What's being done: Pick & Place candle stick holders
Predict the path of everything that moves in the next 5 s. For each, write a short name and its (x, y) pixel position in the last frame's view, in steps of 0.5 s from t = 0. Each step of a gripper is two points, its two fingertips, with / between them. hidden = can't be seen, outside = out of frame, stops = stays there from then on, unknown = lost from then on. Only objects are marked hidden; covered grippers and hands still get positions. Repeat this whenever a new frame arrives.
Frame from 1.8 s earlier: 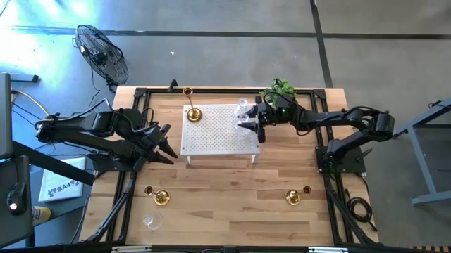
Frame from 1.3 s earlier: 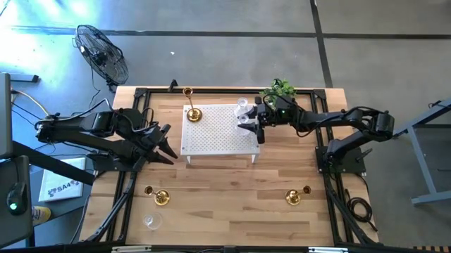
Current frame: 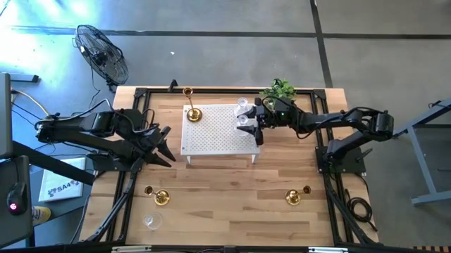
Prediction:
robot's right gripper: (236, 127)/(236, 117) (236, 127)/(237, 118) (245, 129)/(245, 119) (260, 125)/(261, 115) (285, 156)/(279, 145) (291, 172)/(285, 161) (288, 172)/(286, 161) (286, 201)/(288, 191) (294, 200)/(302, 192) stops

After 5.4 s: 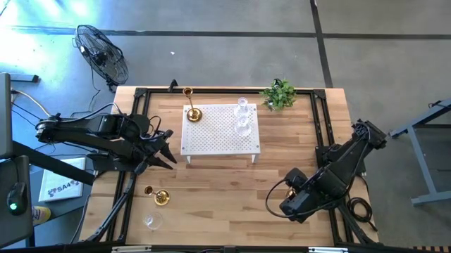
brass candlestick holder: (297, 195) hidden hidden hidden hidden hidden hidden hidden hidden (292, 193) (275, 190)
robot's right gripper: (295, 202)/(303, 195) (303, 200)/(310, 194) (301, 201)/(307, 196) (302, 199)/(308, 193) (305, 197)/(312, 192) (303, 192)/(309, 187) (302, 191)/(308, 186) (309, 193)/(314, 189) (311, 194)/(311, 193) (310, 193)/(311, 192) (291, 190)/(291, 190)

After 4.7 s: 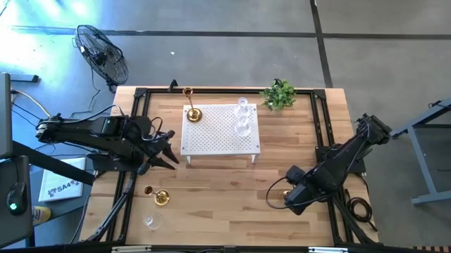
brass candlestick holder: (292, 193) (264, 189) (233, 190) (218, 186) (208, 177) (204, 176) (203, 174) (206, 169) (208, 169) (208, 169) (201, 159)
robot's left gripper: (178, 164)/(175, 169) (186, 164)/(182, 169) (205, 170)/(202, 175) (210, 168)/(207, 173) (208, 173)/(205, 178) (207, 178)/(204, 182) (209, 172)/(207, 177) (209, 171)/(209, 171) (209, 171)/(209, 172) (208, 172)/(208, 172) (210, 159)/(210, 160)
robot's right gripper: (304, 192)/(305, 191) (280, 188)/(281, 187) (250, 188)/(250, 188) (231, 177)/(231, 177) (226, 173)/(226, 172) (222, 171)/(222, 170) (222, 171)/(222, 171) (223, 171)/(223, 170) (221, 179)/(221, 170) (228, 180)/(229, 168) (244, 189)/(246, 178)

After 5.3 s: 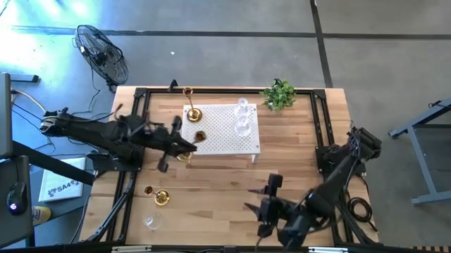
brass candlestick holder: (190, 148) (177, 128) (181, 126) (186, 130) (184, 130) (181, 128) (185, 129) (188, 129) (190, 129) (192, 129) (194, 129)
robot's left gripper: (197, 149)/(197, 149) (183, 128)/(183, 129) (185, 125)/(184, 125) (195, 131)/(195, 131) (186, 135)/(186, 136) (184, 129)/(184, 130) (191, 130)/(191, 131) (195, 130)/(195, 131) (196, 131)/(196, 132) (197, 131)/(197, 132) (202, 130)/(201, 131)
robot's right gripper: (245, 202)/(247, 190) (244, 205)/(247, 194) (242, 200)/(245, 189) (238, 200)/(240, 188) (235, 205)/(237, 194) (231, 209)/(233, 197) (231, 209)/(233, 197) (231, 211)/(233, 200) (229, 214)/(231, 202) stops

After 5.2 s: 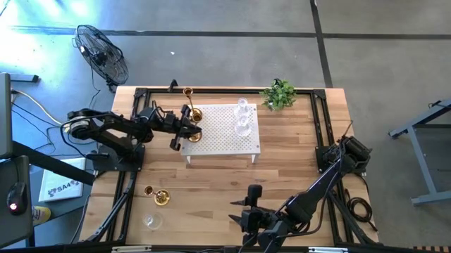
robot's left gripper: (202, 130)/(202, 130) (201, 123)/(201, 124) (201, 126)/(201, 127) (201, 125)/(201, 128) (202, 122)/(199, 131) (201, 120)/(198, 130) (201, 120)/(198, 130) (198, 117)/(196, 128) (190, 109)/(191, 120) (178, 114)/(178, 125) (160, 130)/(154, 140)

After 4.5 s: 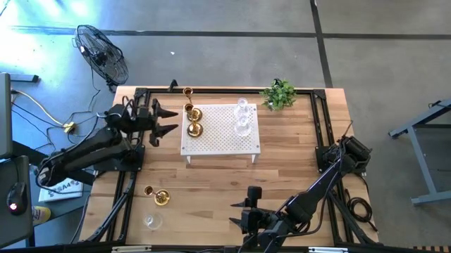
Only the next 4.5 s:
robot's left gripper: (178, 114)/(178, 125) (160, 130)/(154, 140) (131, 151)/(124, 161) (128, 156)/(120, 167) (96, 164)/(88, 180) (98, 157)/(85, 170) (134, 142)/(126, 153) (152, 153)/(149, 161) (143, 170)/(147, 179) (128, 192)/(133, 202)
robot's right gripper: (230, 218)/(231, 207) (232, 220)/(232, 208) (231, 218)/(231, 207) (226, 211)/(226, 200) (223, 209)/(222, 198) (220, 214)/(220, 202) (219, 221)/(219, 208) (222, 226)/(222, 214) (220, 221)/(219, 209) (219, 220)/(216, 209)

